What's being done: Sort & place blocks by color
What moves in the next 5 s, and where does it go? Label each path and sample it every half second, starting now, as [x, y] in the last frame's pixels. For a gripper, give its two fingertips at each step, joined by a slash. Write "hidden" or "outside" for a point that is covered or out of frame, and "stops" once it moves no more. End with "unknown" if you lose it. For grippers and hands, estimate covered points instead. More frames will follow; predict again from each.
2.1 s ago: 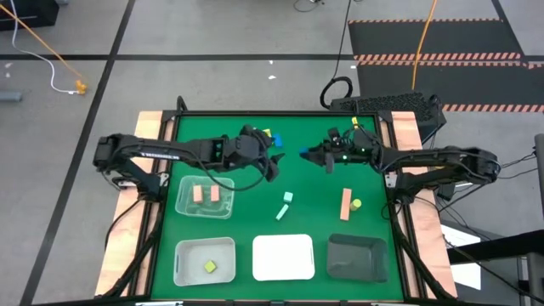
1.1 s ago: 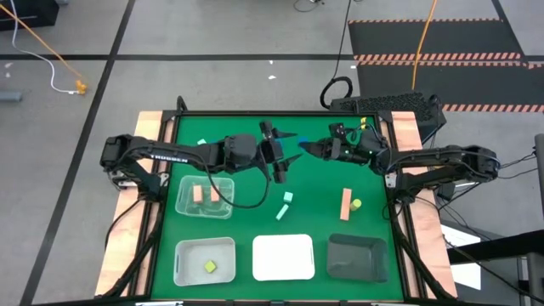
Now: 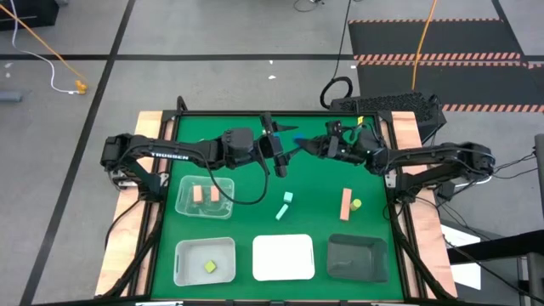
blue cube: [299, 139] [295, 140] [290, 143] [276, 163] [286, 201] [289, 234] [291, 262] [295, 265] [298, 268] stops
robot's left gripper: [299, 126]/[304, 145] [300, 132]/[303, 144] [294, 131]/[297, 142] [278, 163]/[280, 173] [292, 194]/[295, 203] [289, 238]/[293, 244] [291, 259]/[296, 263] [292, 257]/[303, 263] [309, 248]/[315, 253] [315, 236]/[318, 241] [316, 234]/[319, 239]
robot's right gripper: [296, 141]/[295, 141] [295, 142]/[293, 142] [296, 152]/[291, 151] [297, 181]/[299, 179] [293, 166]/[297, 161] [303, 193]/[305, 183] [332, 202]/[337, 191] [336, 201]/[341, 190] [355, 199]/[362, 189] [352, 204]/[361, 195] [350, 208]/[358, 200]

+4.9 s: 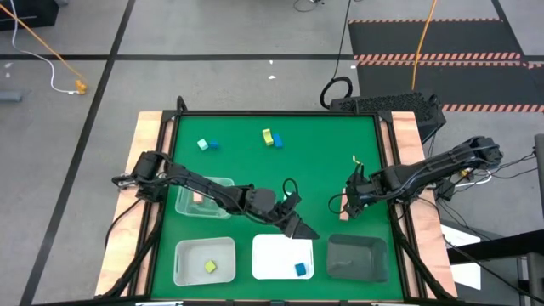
yellow cylinder: hidden hidden hidden hidden hidden [331, 207] [322, 196] [320, 180] [320, 162] [320, 144] [317, 139]
robot's left gripper: [316, 234]/[319, 239] [317, 234]/[319, 239] [317, 233]/[319, 239] [316, 234]/[319, 239] [320, 218]/[323, 226] [326, 202]/[324, 211] [324, 198]/[314, 209] [318, 189]/[306, 197] [318, 139]/[311, 150] [318, 130]/[315, 144] [318, 128]/[317, 143]
robot's right gripper: [350, 207]/[358, 198] [354, 214]/[359, 203] [358, 214]/[362, 204] [358, 212]/[361, 207] [345, 213]/[348, 209] [326, 210]/[326, 206] [319, 197]/[318, 194] [316, 181]/[316, 178] [317, 161]/[317, 159] [317, 143]/[318, 140] [313, 140]/[314, 136]

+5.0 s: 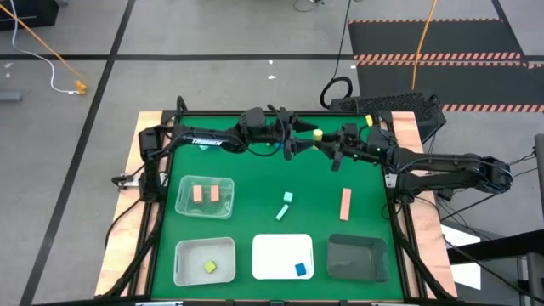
yellow cylinder: [317, 139] [309, 141] [308, 146] [306, 149] [298, 153] [275, 195] [249, 227] [223, 258] hidden hidden hidden
robot's left gripper: [318, 128]/[317, 143] [318, 133]/[318, 146] [319, 139]/[319, 146] [319, 142]/[318, 147] [310, 148]/[308, 149] [295, 194]/[291, 196] [284, 214]/[285, 217] [237, 253]/[242, 257] [216, 256]/[222, 260] [208, 253]/[218, 256] [209, 258]/[223, 262]
robot's right gripper: [313, 140]/[314, 136] [305, 141]/[306, 137] [303, 147]/[304, 142] [303, 157]/[304, 151] [316, 170]/[320, 167] [319, 170]/[323, 166] [317, 159]/[321, 155] [318, 177]/[319, 173] [325, 194]/[327, 190] [345, 207]/[351, 201] [353, 201]/[361, 196]

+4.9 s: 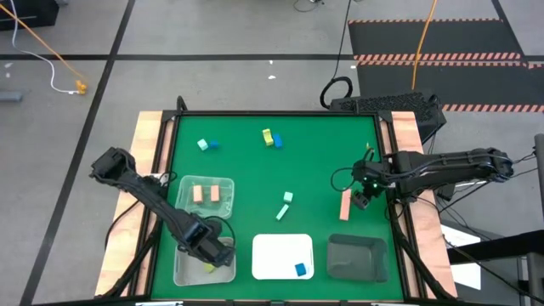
long pink block: [345, 204] [345, 204] [346, 204] [348, 205] [326, 178] [305, 145] [307, 116] [287, 111] [279, 116] [278, 120] [261, 121]
robot's left gripper: [207, 257]/[220, 261] [224, 233]/[235, 236] [228, 206]/[237, 211] [229, 185]/[237, 194] [234, 168]/[241, 181] [245, 138]/[254, 150] [277, 122]/[286, 137] [280, 116]/[290, 131] [277, 115]/[283, 122] [280, 118]/[282, 121] [267, 116]/[270, 119]
robot's right gripper: [354, 204]/[361, 197] [346, 192]/[357, 192] [340, 199]/[352, 199] [340, 199]/[348, 199] [329, 185]/[334, 185] [305, 132]/[307, 132] [317, 107]/[318, 107] [288, 104]/[289, 102] [281, 109]/[282, 106] [280, 114]/[285, 107] [300, 130]/[308, 121]

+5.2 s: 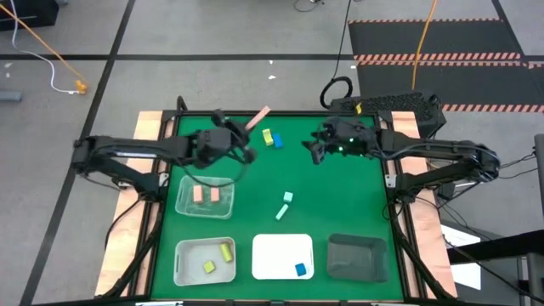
long pink block: [254, 122] [209, 180] [201, 192] [202, 196] [203, 198] stops
mint cube: [288, 197] [288, 197] [288, 197] [288, 197] [288, 197] [286, 198] [287, 196] [286, 189] [284, 181] [291, 179] [300, 189]
robot's left gripper: [253, 123]/[255, 125] [206, 183]/[207, 185] [196, 197]/[198, 199] [196, 199]/[201, 202] [197, 199]/[202, 203] [197, 199]/[203, 203] [198, 199]/[203, 202] [208, 198]/[213, 201] [242, 189]/[245, 193] [257, 157]/[258, 161] [257, 152]/[259, 160]
robot's right gripper: [303, 141]/[311, 134] [296, 169]/[301, 162] [292, 190]/[295, 178] [288, 197]/[291, 185] [287, 200]/[289, 187] [282, 201]/[285, 189] [281, 202]/[284, 190] [282, 200]/[283, 196] [281, 184]/[282, 179] [295, 177]/[294, 171] [300, 191]/[300, 185]

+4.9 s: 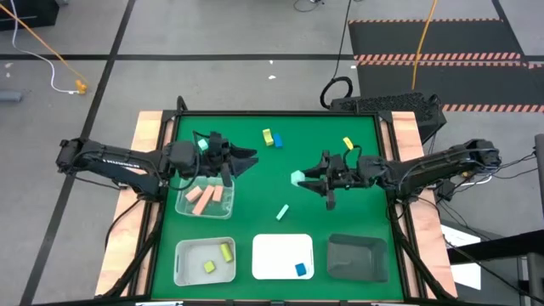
mint cube: [298, 178] [321, 231] [346, 252] [350, 247] [348, 244] stops
mint rectangular block: [282, 212] [282, 212] [282, 212] [282, 212] [282, 212] [282, 212] [282, 212] [282, 212] [283, 213] [285, 203] [280, 167]
robot's left gripper: [257, 152]/[259, 159] [256, 156]/[260, 165] [254, 153]/[259, 162] [252, 149]/[258, 157] [252, 149]/[258, 157] [253, 153]/[258, 160] [253, 155]/[258, 162] [252, 157]/[257, 164] [252, 157]/[257, 164] [252, 157]/[257, 164] [268, 158]/[269, 173]
robot's right gripper: [300, 182]/[299, 176] [319, 237]/[320, 236] [349, 258]/[354, 257] [350, 257]/[360, 253] [333, 243]/[330, 236] [304, 207]/[303, 193] [287, 212]/[284, 199] [280, 218]/[276, 205] [282, 217]/[281, 212] [284, 205]/[284, 203] [280, 171]/[280, 169]

